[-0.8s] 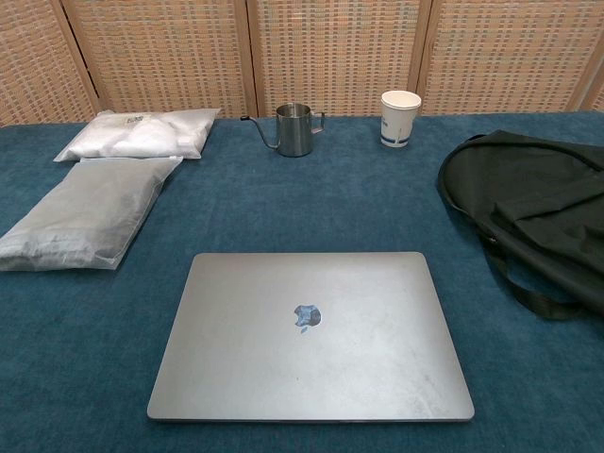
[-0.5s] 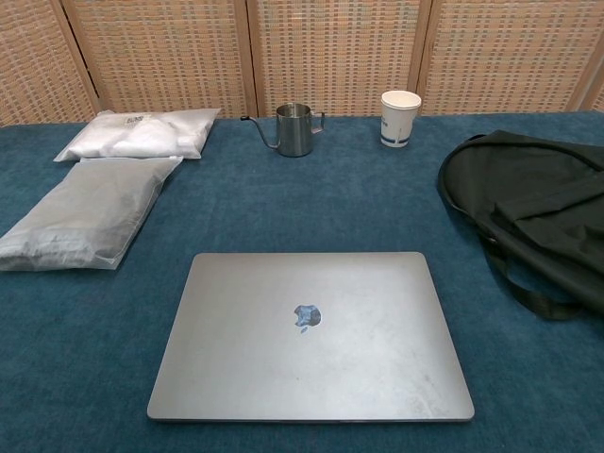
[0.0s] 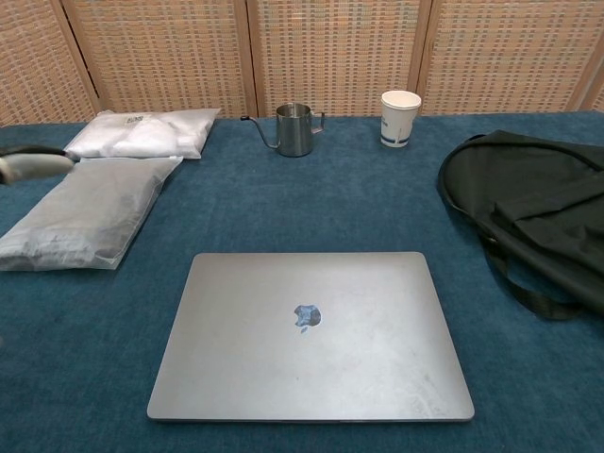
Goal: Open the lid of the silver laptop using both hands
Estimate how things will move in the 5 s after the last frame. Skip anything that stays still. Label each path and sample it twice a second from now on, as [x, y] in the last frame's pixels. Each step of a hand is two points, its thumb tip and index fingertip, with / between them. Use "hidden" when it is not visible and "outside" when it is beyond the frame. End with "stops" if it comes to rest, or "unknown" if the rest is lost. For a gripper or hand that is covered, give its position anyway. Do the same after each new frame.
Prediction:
silver laptop: [311, 338] [311, 338] [311, 338] [311, 338] [316, 326] [321, 308] [317, 280] [313, 261] [308, 256] [304, 255] [303, 252]
left robot hand: [0, 297]/[73, 165] [214, 420]/[327, 287] [275, 426]/[390, 313] [309, 426]/[421, 322] [326, 397]/[422, 312] [338, 354]/[414, 288] [327, 253]/[388, 179] [309, 201]/[354, 129] [294, 197]/[334, 130] [288, 192]/[328, 124] [286, 186]/[327, 119]
right robot hand: outside outside outside outside outside outside outside outside outside [570, 263]/[507, 249] [461, 301]/[409, 298]

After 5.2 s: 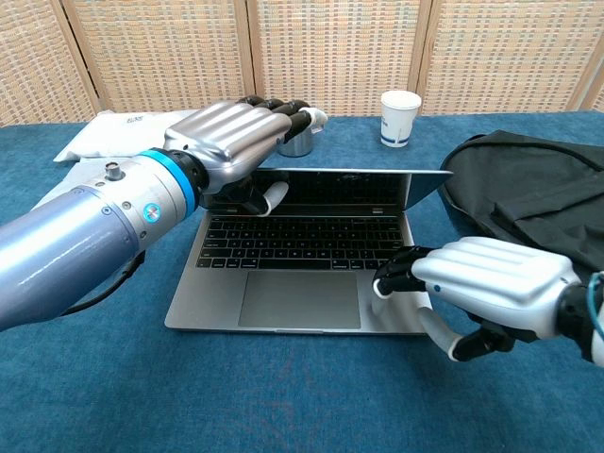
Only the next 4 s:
silver laptop: [303, 251] [302, 246] [298, 230] [295, 213] [295, 206] [294, 202] stops
left robot hand: [285, 185]/[326, 118] [280, 178]/[320, 112] [258, 155]/[292, 90] [242, 128]/[273, 67] [245, 120]/[277, 56] [247, 106]/[278, 42] [240, 96]/[270, 34] [228, 91]/[257, 28] [187, 50]/[217, 5]
right robot hand: [422, 311]/[377, 310] [415, 317]/[374, 316] [429, 319]/[390, 319] [434, 322]/[394, 323] [430, 327]/[391, 327] [429, 330]/[390, 331] [433, 329]/[393, 331] [436, 323]/[393, 325] [466, 255]/[417, 250]

